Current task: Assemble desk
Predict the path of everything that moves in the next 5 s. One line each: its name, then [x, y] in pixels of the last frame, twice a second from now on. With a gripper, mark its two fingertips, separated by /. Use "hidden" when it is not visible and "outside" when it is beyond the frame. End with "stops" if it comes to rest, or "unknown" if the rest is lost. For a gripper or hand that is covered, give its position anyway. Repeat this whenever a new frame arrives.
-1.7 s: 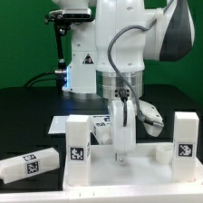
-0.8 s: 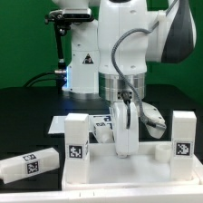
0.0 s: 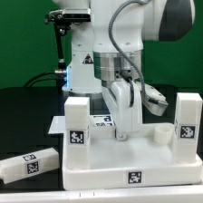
white desk top with legs: [133, 151] [144, 142] [154, 133] [166, 120] [155, 112] [136, 107] [118, 109] [115, 119] [118, 127] [106, 135] [109, 143]
gripper: [120, 136]/[120, 137] [121, 121]/[123, 122] [122, 116]/[124, 116] [121, 112]/[123, 112] [105, 116]/[107, 116] [106, 116]/[108, 116] [100, 118]/[100, 117] [117, 138]/[118, 137] [112, 142]/[113, 141] [99, 158]/[99, 157] [108, 169]/[108, 168]

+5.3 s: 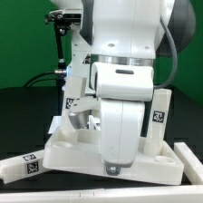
white desk top with legs: [115, 150] [131, 158] [129, 160] stops
gripper: [116, 174]/[115, 172] [129, 183]/[129, 181] [130, 171]/[128, 163] [125, 142]/[131, 131] [115, 115]/[137, 109] [105, 85]/[138, 84] [96, 86]/[126, 84] [97, 90]/[127, 88] [89, 116]/[118, 114] [90, 135]/[117, 133] [99, 135]/[110, 133]

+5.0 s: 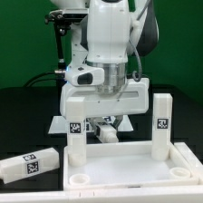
white desk leg: [104, 130] [87, 128] [70, 126] [56, 126] [48, 130] stops
gripper: [99, 135]/[110, 133] [64, 125]/[71, 122] [66, 128]/[69, 123] [64, 128]/[62, 124] [55, 132]/[48, 127] [53, 132]/[44, 128] [54, 116]/[43, 105] [47, 111]/[47, 100] [21, 107]/[43, 99] [16, 109]/[45, 104] [17, 111]/[48, 112]

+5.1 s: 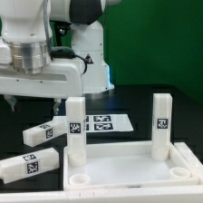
white desk leg: [48, 132] [48, 132] [48, 132] [48, 132] [48, 132] [48, 131] [42, 124] [34, 112] [25, 100] [43, 95] [79, 96]
gripper: [18, 111]/[49, 113] [17, 118]/[39, 120] [26, 117]/[46, 121] [28, 120]/[48, 123] [23, 132]/[42, 137] [30, 133]/[45, 137] [31, 129]/[39, 131] [27, 112]/[36, 112] [3, 92]/[15, 89] outside/[11, 85] [79, 73]/[97, 69]

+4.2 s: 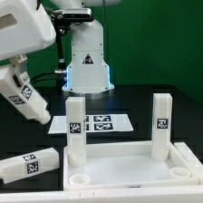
white desk leg: [22, 95] [58, 96] [93, 96] [129, 97] [150, 104] [174, 115] [188, 128] [187, 133] [185, 134] [183, 141] [184, 141]
gripper: [5, 88]/[19, 86] [6, 86]/[23, 84] [84, 82]/[102, 80] [127, 83]/[147, 81] [140, 86]/[160, 85] [177, 105]/[197, 104] [179, 114]/[198, 113] [179, 117]/[198, 116] [177, 118]/[195, 117] [175, 126]/[193, 125] [177, 126]/[195, 125]

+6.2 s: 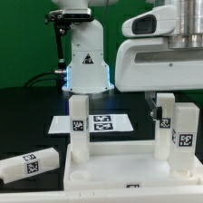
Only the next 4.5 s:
white desk leg: [184, 141] [183, 141] [182, 141] [183, 144] [186, 145] stops
gripper: [164, 119]/outside [175, 119]/[195, 119] [173, 118]/[188, 122] [175, 118]/[183, 123] [183, 118]/[186, 125] [180, 117]/outside [170, 121]/outside [180, 121]/[199, 123] [192, 122]/[200, 127] [182, 119]/outside

